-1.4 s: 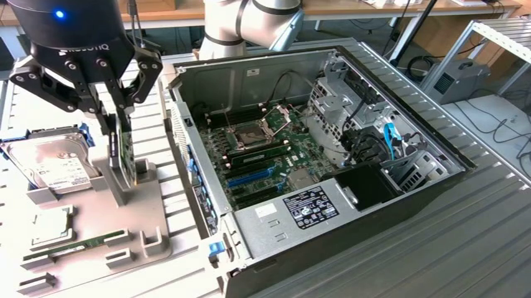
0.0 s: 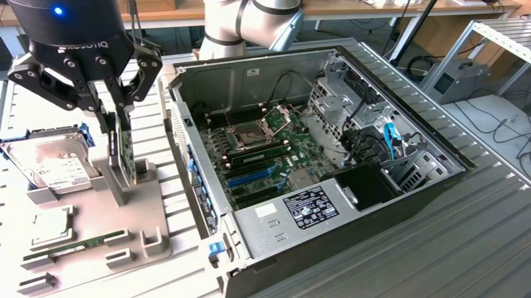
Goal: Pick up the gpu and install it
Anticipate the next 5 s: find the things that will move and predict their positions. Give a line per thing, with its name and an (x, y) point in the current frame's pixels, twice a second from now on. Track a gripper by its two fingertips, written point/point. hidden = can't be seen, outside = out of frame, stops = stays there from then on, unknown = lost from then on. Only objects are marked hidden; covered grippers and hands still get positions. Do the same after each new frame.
graphics card: (124, 149) (123, 148) (123, 148) (123, 147) (122, 146) (121, 145) (121, 144) (120, 142) (119, 140) stops
black Robotiq gripper: (107, 133)/(126, 131) (106, 132)/(126, 130) (106, 132)/(126, 129) (105, 131)/(125, 128) (105, 129)/(125, 127) (104, 128)/(124, 125) (103, 126)/(124, 123) (102, 125)/(123, 121) (101, 123)/(123, 119) stops

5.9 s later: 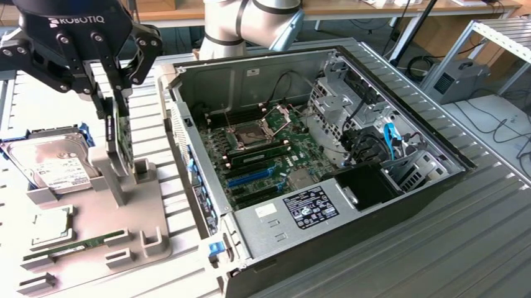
graphics card: (120, 136) (130, 133) (139, 131) (145, 129) (152, 128) (158, 126) (159, 126) (160, 125) (161, 125) (164, 125) (166, 124)
black Robotiq gripper: (103, 119)/(124, 116) (114, 117)/(134, 114) (123, 115)/(143, 112) (131, 114)/(150, 111) (138, 113)/(157, 110) (146, 112)/(164, 109) (147, 112)/(165, 109) (148, 112)/(166, 109) (149, 112)/(167, 109) (151, 111)/(169, 108) (154, 111)/(172, 108)

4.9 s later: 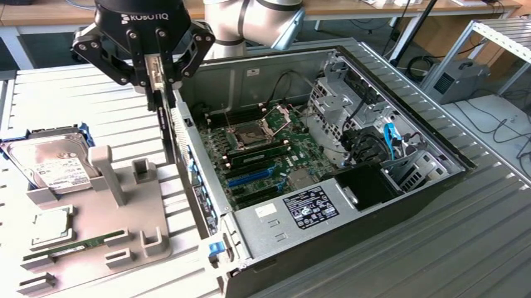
graphics card: (166, 124) (168, 124) (169, 123) (169, 123) (171, 123) (173, 123) (174, 122) (176, 122) (178, 121) (181, 121) (183, 120)
black Robotiq gripper: (154, 111)/(172, 108) (155, 110)/(173, 108) (156, 110)/(174, 107) (157, 110)/(175, 107) (159, 110)/(177, 106) (160, 109)/(179, 106) (162, 109)/(180, 106) (164, 109)/(181, 106) (166, 109)/(184, 105) (169, 108)/(187, 105) (172, 108)/(189, 105)

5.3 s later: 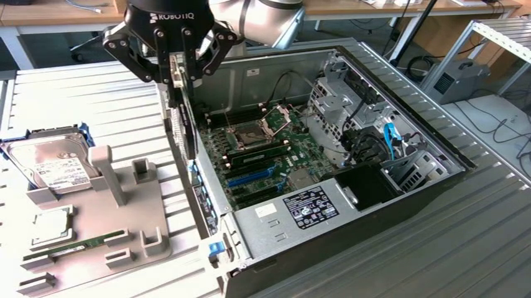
graphics card: (185, 120) (189, 119) (192, 118) (196, 118) (198, 118) (201, 117) (204, 117) (207, 117) (210, 117) (212, 117) (215, 117)
black Robotiq gripper: (173, 108)/(191, 104) (177, 107)/(194, 104) (181, 107)/(198, 103) (185, 107)/(202, 103) (187, 107)/(204, 103) (189, 107)/(207, 103) (193, 107)/(210, 103) (196, 107)/(212, 103) (198, 107)/(215, 103) (201, 107)/(217, 103) (203, 107)/(220, 103)

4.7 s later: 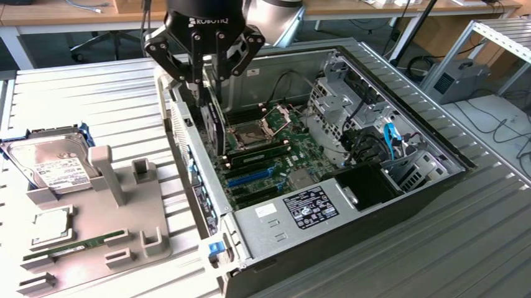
graphics card: (213, 117) (216, 117) (218, 117) (220, 118) (221, 118) (223, 118) (225, 118) (227, 118) (229, 118) stops
black Robotiq gripper: (202, 107)/(218, 103) (204, 107)/(221, 103) (206, 107)/(223, 103) (208, 107)/(225, 103) (210, 107)/(226, 103) (212, 107)/(227, 103) (214, 108)/(229, 103) (216, 108)/(231, 103) (219, 108)/(234, 103) (220, 108)/(235, 103) (223, 109)/(237, 104)

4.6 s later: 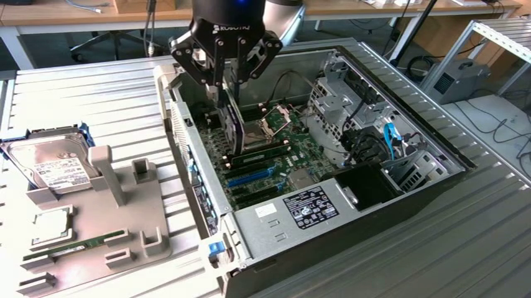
graphics card: (231, 118) (233, 119) (235, 119) (237, 119) (239, 120) (241, 120) (242, 120) (244, 121) (246, 121) stops
black Robotiq gripper: (221, 108)/(236, 103) (223, 109)/(238, 104) (226, 109)/(240, 104) (228, 110)/(242, 105) (230, 110)/(244, 105) (232, 111)/(246, 105) (234, 111)/(247, 105) (236, 112)/(249, 105) (238, 112)/(251, 106) stops

